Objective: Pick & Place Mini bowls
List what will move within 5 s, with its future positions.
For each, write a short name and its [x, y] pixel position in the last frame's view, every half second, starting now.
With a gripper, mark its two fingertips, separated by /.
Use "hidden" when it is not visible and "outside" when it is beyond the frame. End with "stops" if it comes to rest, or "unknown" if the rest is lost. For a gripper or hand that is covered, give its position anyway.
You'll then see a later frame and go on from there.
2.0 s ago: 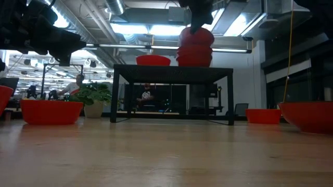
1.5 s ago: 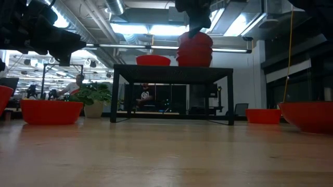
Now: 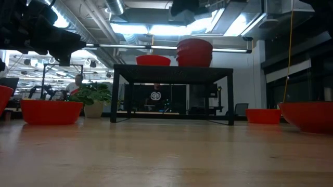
robot's right gripper: [170, 15]/[170, 17] outside [156, 19]/[157, 22] [166, 15]/[167, 18] [150, 1]/[152, 6] [173, 23]/[177, 34] [183, 29]/[185, 36] [229, 53]/[228, 59] [294, 77]/[297, 80] [304, 87]/[307, 89] [313, 118]/[317, 116]

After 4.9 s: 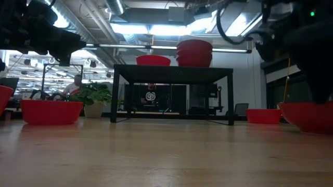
red round bowl: [316, 117] [318, 116] [309, 100] [286, 73] [246, 35] [213, 24] [199, 33] [197, 33] stops
robot's right gripper: [313, 112]/[316, 111] [314, 122]/[317, 121] [294, 106]/[294, 106] [267, 68]/[267, 68] [230, 31]/[231, 31] [205, 19]/[205, 19] [194, 31]/[194, 31] stops

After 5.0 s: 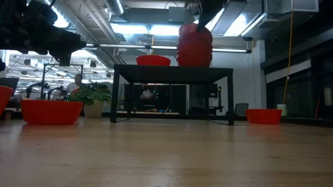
red round bowl: [196, 34] [195, 41] [195, 45] stops
robot's right gripper: [196, 33]/[195, 33] [195, 32]/[195, 33] [190, 29]/[190, 30] [181, 8]/[179, 13] outside/[181, 2] outside outside [217, 9]/[212, 16] [245, 60]/[246, 61] [258, 90]/[259, 89] [257, 100]/[259, 99]

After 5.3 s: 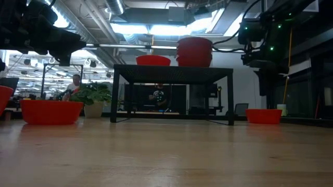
red flat-bottomed plastic bowl: [264, 116] [264, 116] [264, 116] [262, 115] [258, 114] [257, 116] stops
robot's right gripper: [258, 98]/[262, 97] [257, 95]/[264, 95] [253, 102]/[259, 101] [261, 113]/[267, 111] [260, 111]/[264, 109] [256, 107]/[257, 105] [257, 108]/[258, 106] [260, 115]/[262, 113] [260, 112]/[260, 112] [253, 100]/[254, 99] [252, 103]/[257, 99]

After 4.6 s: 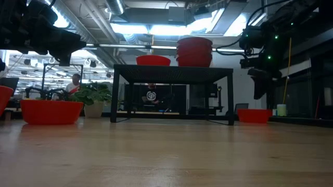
red flat-bottomed plastic bowl: [254, 116] [254, 116] [255, 116] [268, 116] [276, 98] [268, 51] hidden hidden hidden hidden hidden
robot's left gripper: [85, 44]/[80, 39] [85, 44]/[80, 39] [85, 44]/[80, 39] [85, 44]/[80, 39] [85, 44]/[80, 39] [85, 44]/[80, 39] [83, 42]/[77, 37] [84, 37]/[78, 33] outside outside outside
robot's right gripper: [253, 100]/[255, 99] [253, 107]/[258, 103] [251, 117]/[256, 112] [259, 117]/[260, 117] [263, 97]/[263, 97] [256, 44]/[256, 44] outside outside outside outside outside

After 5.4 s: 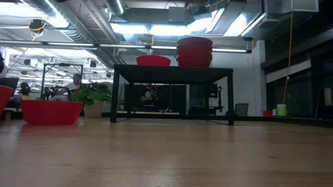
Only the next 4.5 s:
red flat-bottomed plastic bowl: hidden hidden hidden hidden hidden hidden hidden hidden [132, 42] [132, 21]
robot's left gripper: outside outside outside outside outside outside outside outside [122, 12]/[122, 11] outside
robot's right gripper: outside outside outside outside outside outside outside outside outside/[197, 8] outside/[208, 12]

